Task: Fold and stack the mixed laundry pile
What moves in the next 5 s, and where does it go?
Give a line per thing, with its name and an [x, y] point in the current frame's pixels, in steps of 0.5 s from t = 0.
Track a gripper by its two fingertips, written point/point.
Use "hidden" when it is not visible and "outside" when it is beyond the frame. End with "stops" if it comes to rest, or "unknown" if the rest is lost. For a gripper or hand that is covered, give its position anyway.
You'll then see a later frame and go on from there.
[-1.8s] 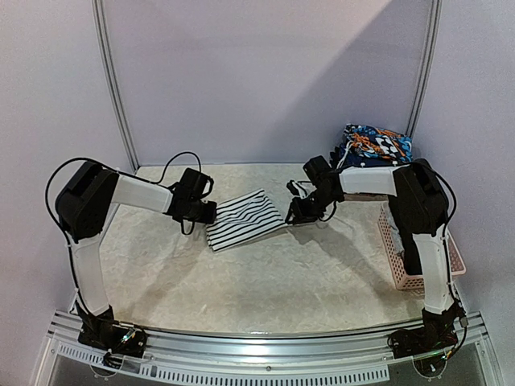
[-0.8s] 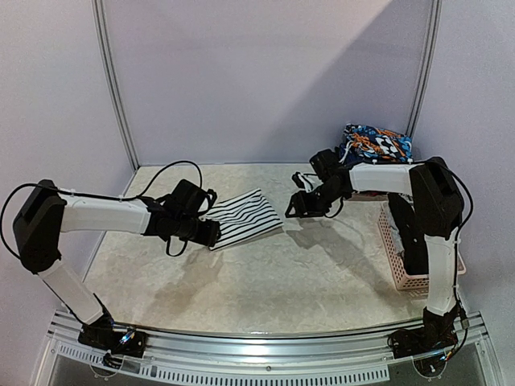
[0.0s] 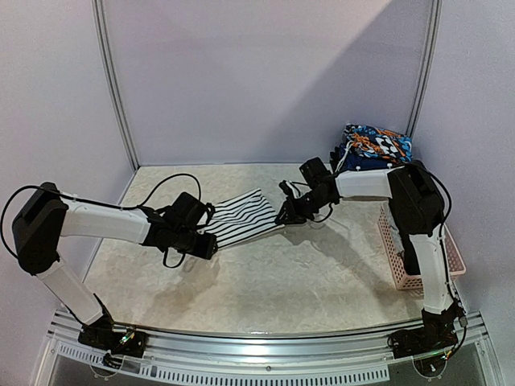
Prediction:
black and white striped garment: [241, 220] [248, 228] [253, 233] [254, 236] stops
robot's left gripper: [204, 246]/[217, 250] [206, 245]/[218, 249] [222, 239]/[232, 243] [249, 230]/[258, 233] [260, 238]/[268, 241] [261, 245]/[269, 249] [260, 248]/[268, 252] [250, 229]/[259, 233] [231, 215]/[241, 219] [224, 204]/[233, 207] [228, 204]/[236, 206]
robot's right gripper: [277, 222]/[280, 223] [284, 245]/[285, 245] [286, 252]/[299, 252] [283, 213]/[293, 213] [277, 212]/[283, 213] [285, 215]/[290, 217] [285, 216]/[291, 217] [281, 200]/[289, 201] [281, 213]/[289, 214] [278, 221]/[287, 221] [274, 231]/[282, 231]

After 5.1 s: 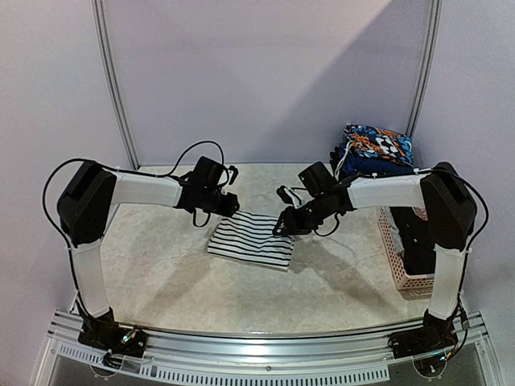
black and white striped garment: [253, 240] [253, 240] [253, 240] [258, 244] [262, 247] stops
robot's left gripper: [230, 205]/[238, 207] [232, 212]/[239, 213] [231, 209]/[238, 210] [229, 209]/[235, 210] [227, 206]/[235, 206] [220, 192]/[232, 193] [220, 194]/[234, 198] [240, 208]/[253, 219] [259, 238]/[268, 254] [284, 265]/[288, 281] [292, 268]/[294, 283]
robot's right gripper: [274, 233]/[282, 233] [277, 248]/[285, 248] [279, 254]/[287, 254] [283, 257]/[291, 257] [296, 262]/[305, 261] [304, 257]/[314, 255] [308, 256]/[320, 254] [308, 251]/[330, 250] [313, 244]/[338, 244] [316, 246]/[341, 247] [319, 245]/[344, 247]

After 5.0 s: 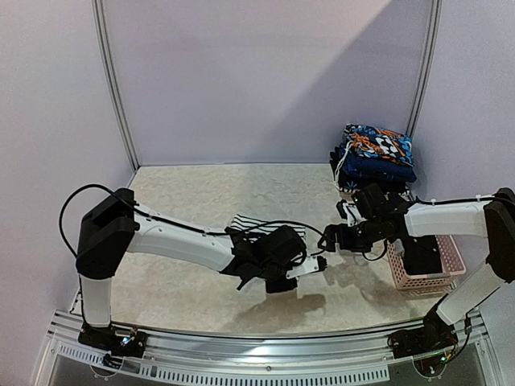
robot's left gripper: [292, 268]/[294, 283] [291, 269]/[292, 280] [293, 264]/[294, 277] [296, 265]/[297, 277] [297, 273]/[297, 273] [291, 268]/[291, 268] [292, 265]/[292, 265] [290, 258]/[290, 258] [291, 251]/[291, 251] stops
robot's right gripper: [319, 245]/[345, 247] [320, 243]/[345, 246] [320, 243]/[345, 246] [320, 243]/[345, 246] [318, 241]/[342, 244] [309, 237]/[331, 245] [295, 236]/[315, 248] [291, 239]/[309, 253] [286, 234]/[303, 249] [283, 231]/[298, 246] [290, 233]/[306, 247]

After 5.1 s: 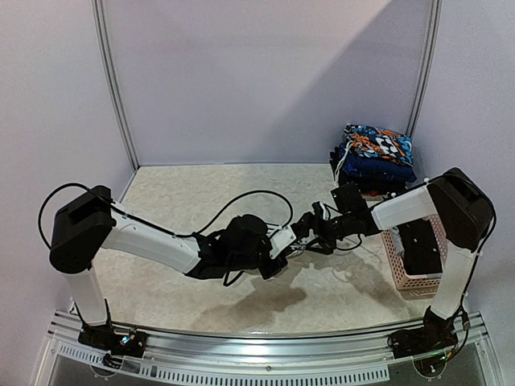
black and white striped garment: [262, 240] [263, 241] [267, 244] [271, 244] [275, 244] [284, 235] [293, 223] [304, 197] [318, 175] [331, 158] [343, 145]
robot's left gripper: [291, 250]/[291, 250] [293, 254]/[293, 254] [301, 262]/[302, 265] [299, 268]/[304, 290] [284, 258]/[295, 289] [267, 253]/[283, 282] [257, 253]/[274, 280] [257, 252]/[275, 278] [259, 256]/[276, 281] [261, 260]/[277, 285] [264, 266]/[278, 290]
robot's right gripper: [290, 233]/[306, 247] [286, 231]/[300, 244] [293, 234]/[299, 240] [296, 234]/[297, 235] [298, 228]/[300, 229] [303, 214]/[304, 214] [310, 202]/[311, 202] [315, 173]/[316, 174] [327, 149]/[329, 150] [336, 138]/[338, 138] [351, 113]/[353, 113]

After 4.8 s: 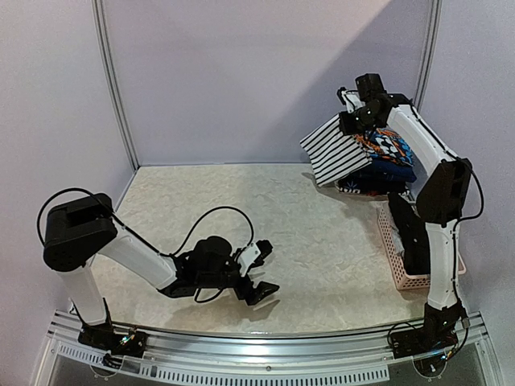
black and white striped garment: [335, 151] [353, 138] [369, 128] [376, 131] [380, 133] [381, 137] stops
robot's left gripper: [263, 263]/[278, 288] [265, 267]/[279, 290] [269, 271]/[282, 292] [276, 269]/[289, 290] [280, 268]/[293, 289] [281, 268]/[295, 288] [281, 268]/[295, 288] [280, 268]/[293, 288] [274, 271]/[287, 291] stops
robot's right gripper: [341, 128]/[343, 128] [359, 107]/[360, 107] [384, 104]/[385, 104] [400, 103]/[401, 103] [400, 117]/[402, 117] [400, 122]/[401, 122] [400, 128]/[401, 128] [399, 131]/[408, 130] [399, 114]/[420, 113] [399, 110]/[423, 110] [397, 105]/[422, 106]

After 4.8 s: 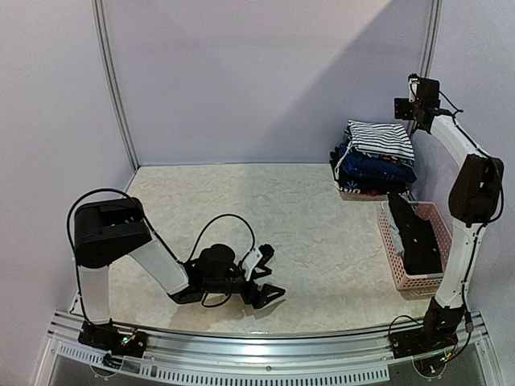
robot's left gripper: [271, 272]/[284, 292] [271, 272]/[284, 292] [272, 271]/[285, 291] [272, 271]/[286, 290] [277, 268]/[290, 286] [276, 268]/[290, 286] [270, 269]/[284, 287] [268, 268]/[282, 286] [267, 265]/[282, 283] [267, 262]/[282, 280] [268, 261]/[283, 278]
robot's right gripper: [399, 105]/[424, 106] [387, 102]/[409, 105] [378, 110]/[393, 112] [377, 119]/[390, 121] [381, 131]/[395, 136] [379, 125]/[396, 131] [369, 107]/[390, 114] [367, 150]/[392, 158] [380, 192]/[405, 204] [401, 207]/[422, 229] [423, 219]/[435, 247]

